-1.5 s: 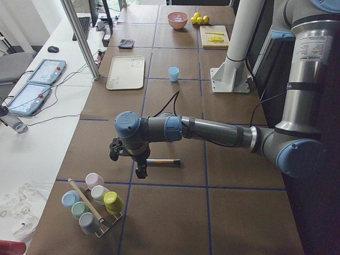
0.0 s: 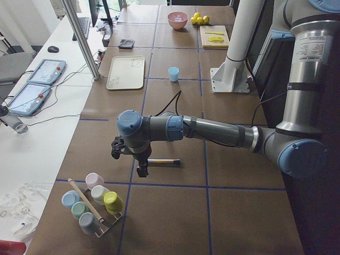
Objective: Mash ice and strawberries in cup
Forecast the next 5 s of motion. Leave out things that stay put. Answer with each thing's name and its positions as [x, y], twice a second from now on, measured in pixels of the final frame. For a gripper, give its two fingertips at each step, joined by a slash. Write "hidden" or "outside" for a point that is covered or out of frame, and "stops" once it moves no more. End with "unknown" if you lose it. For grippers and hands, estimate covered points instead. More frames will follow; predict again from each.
robot's right gripper: [169, 9]/[168, 5] [175, 14]/[172, 10] [179, 15]/[173, 10] [181, 18]/[175, 14] [183, 18]/[176, 14] [183, 17]/[176, 14] [182, 18]/[175, 15] [182, 19]/[176, 16] [182, 20]/[176, 17] stops

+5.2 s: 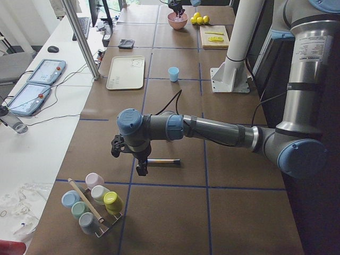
clear ice cube: [179, 19] [178, 15] [176, 21] [174, 32] [173, 44] [172, 56] [172, 66] hidden hidden hidden hidden
robot's right gripper: [180, 19]/[177, 18] [178, 15]/[175, 14] [175, 18]/[173, 16] [171, 30]/[170, 29] [173, 47]/[172, 46] [173, 63]/[173, 62] [172, 68]/[172, 67] [172, 69]/[172, 66] [168, 53]/[169, 50] [169, 33]/[170, 30] [175, 20]/[175, 16]

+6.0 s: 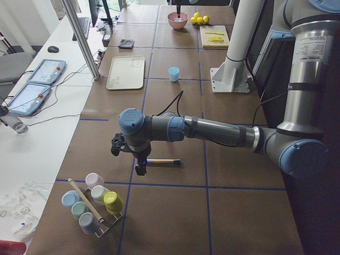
clear ice cube: [180, 21] [180, 21] [180, 21] [180, 21] [180, 21] [177, 24] [174, 27] [174, 42] [174, 59] [174, 70] hidden
robot's right gripper: [179, 20]/[179, 15] [179, 21]/[179, 17] [180, 22]/[180, 19] [180, 23]/[180, 20] [180, 22]/[180, 21] [178, 18]/[178, 17] [174, 30]/[174, 29] [174, 54]/[175, 54] [173, 68]/[174, 67] [174, 71]/[176, 68] [167, 53]/[171, 51]

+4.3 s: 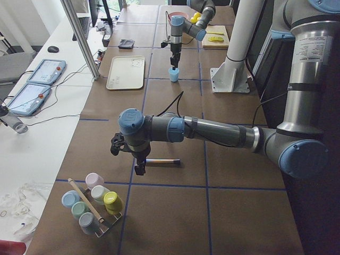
clear ice cube: hidden hidden hidden hidden [176, 21] [176, 21] [176, 21] [176, 21] [174, 18] [173, 33] [171, 50]
robot's right gripper: [174, 71]/[176, 69] [169, 63]/[174, 60] [168, 36]/[171, 34] [175, 19]/[175, 16] [177, 18]/[177, 14] [176, 20]/[177, 16] [177, 23]/[177, 19] [177, 23]/[177, 22] [174, 20]/[174, 19] [171, 27]/[171, 26] [171, 55]/[172, 54]

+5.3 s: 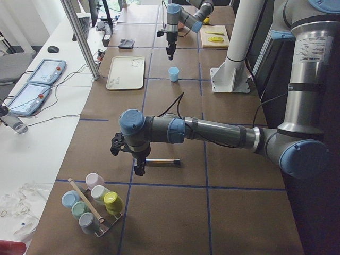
red strawberry: hidden hidden hidden hidden [168, 138] [168, 138] [168, 135] [166, 117] [164, 99] hidden hidden
robot's left gripper: [142, 172]/[147, 154] [142, 172]/[146, 154] [142, 168]/[147, 151] [152, 149]/[154, 134] [163, 141]/[163, 128] [169, 142]/[168, 130] [170, 144]/[170, 134] [169, 137]/[169, 133] [163, 107]/[163, 103] [170, 80]/[171, 76] [172, 71]/[173, 67]
robot's right gripper: [170, 65]/[171, 64] [172, 69]/[173, 67] [170, 68]/[173, 65] [164, 44]/[168, 42] [164, 32]/[168, 30] [165, 32]/[168, 29] [165, 32]/[168, 29] [165, 31]/[168, 29] [165, 30]/[168, 27] [166, 27]/[168, 24] [166, 26]/[168, 23]

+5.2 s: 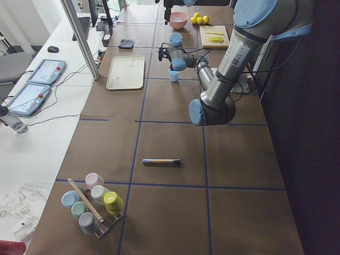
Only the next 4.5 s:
robot's left gripper: [173, 70]/[173, 67] [173, 73]/[174, 64] [164, 82]/[165, 73] [153, 106]/[156, 97] [147, 137]/[152, 128] [147, 158]/[151, 147] [147, 164]/[151, 153] [149, 168]/[152, 158] [150, 167]/[152, 161] [151, 167]/[152, 162]

